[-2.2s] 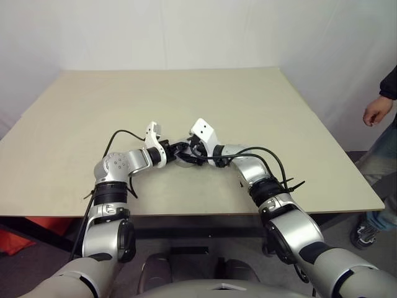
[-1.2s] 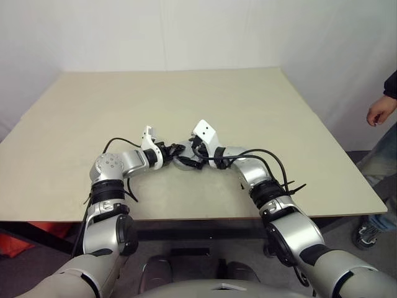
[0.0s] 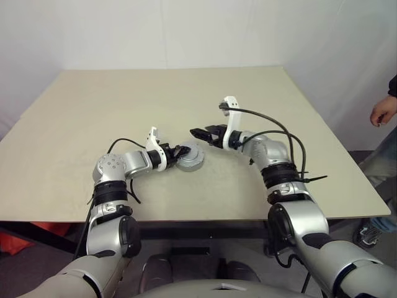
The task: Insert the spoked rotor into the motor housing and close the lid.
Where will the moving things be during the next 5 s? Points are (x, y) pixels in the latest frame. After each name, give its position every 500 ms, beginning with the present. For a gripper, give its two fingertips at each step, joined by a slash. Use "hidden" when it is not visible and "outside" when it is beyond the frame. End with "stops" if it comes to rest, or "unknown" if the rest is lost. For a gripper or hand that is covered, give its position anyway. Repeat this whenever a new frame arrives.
round grey motor housing: (189, 158) (188, 158) (185, 159) (181, 159) (178, 159) (175, 159) (175, 159) (172, 158) (169, 157) (170, 155) (170, 152)
round silver motor lid: (189, 154) (188, 154) (184, 155) (181, 155) (177, 155) (174, 155) (174, 155) (171, 154) (168, 153) (168, 151) (168, 149)
left gripper: (190, 149)/(182, 160) (188, 150)/(181, 160) (185, 152)/(178, 161) (182, 151)/(176, 161) (180, 150)/(173, 161) (176, 150)/(170, 161) (172, 151)/(165, 161) (169, 150)/(162, 160) (165, 148)/(160, 159) (163, 148)/(159, 158) (160, 148)/(156, 157)
right gripper: (190, 130)/(205, 128) (200, 146)/(208, 149) (197, 148)/(210, 156) (189, 147)/(202, 157) (182, 147)/(194, 158) (176, 146)/(189, 158) (173, 146)/(186, 158) (172, 147)/(183, 158) (172, 148)/(181, 158) (173, 145)/(181, 156) (174, 141)/(180, 152)

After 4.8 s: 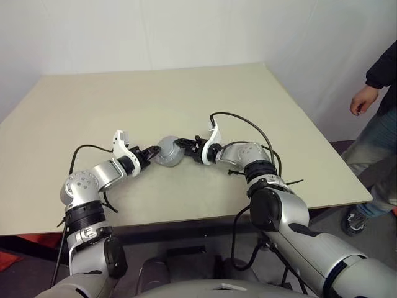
round grey motor housing: (170, 153) (170, 151) (168, 137) (166, 128) (168, 123) (167, 122) (160, 121) (157, 121) (157, 121) (158, 123) (147, 127)
round silver motor lid: (168, 150) (168, 148) (166, 133) (165, 124) (167, 119) (166, 117) (159, 116) (156, 117) (156, 117) (157, 120) (146, 124)
left gripper: (160, 148)/(156, 157) (159, 149)/(155, 156) (158, 144)/(156, 150) (154, 139)/(152, 147) (150, 137)/(148, 146) (150, 129)/(149, 141) (153, 122)/(158, 136) (152, 122)/(158, 136) (152, 112)/(157, 130) (154, 110)/(156, 127) (142, 117)/(144, 131)
right gripper: (174, 142)/(180, 153) (174, 140)/(180, 151) (175, 128)/(177, 140) (174, 120)/(176, 133) (177, 116)/(178, 129) (175, 114)/(177, 127) (169, 112)/(172, 126) (166, 112)/(170, 125) (166, 112)/(170, 125) (166, 114)/(170, 126) (171, 101)/(175, 118)

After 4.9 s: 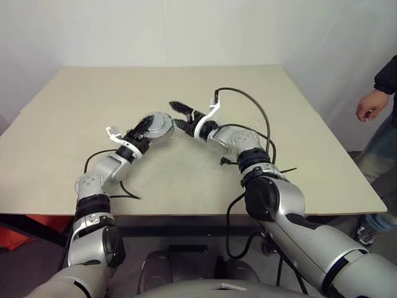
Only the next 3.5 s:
round grey motor housing: (158, 126) (105, 129) (96, 145) (93, 150) (92, 149) (93, 150) (92, 151) (89, 153)
round silver motor lid: (157, 124) (105, 127) (96, 142) (93, 146) (92, 145) (92, 146) (91, 146) (87, 148)
left gripper: (153, 115)/(154, 130) (97, 121)/(101, 134) (90, 135)/(92, 148) (80, 133)/(84, 150) (72, 131)/(76, 149) (51, 119)/(54, 139) (60, 117)/(38, 130) (60, 117)/(19, 137)
right gripper: (169, 102)/(174, 120) (179, 96)/(182, 112) (178, 96)/(182, 113) (176, 102)/(181, 118) (173, 110)/(179, 125) (171, 113)/(178, 127) (219, 103)/(239, 107) (270, 98)/(301, 94)

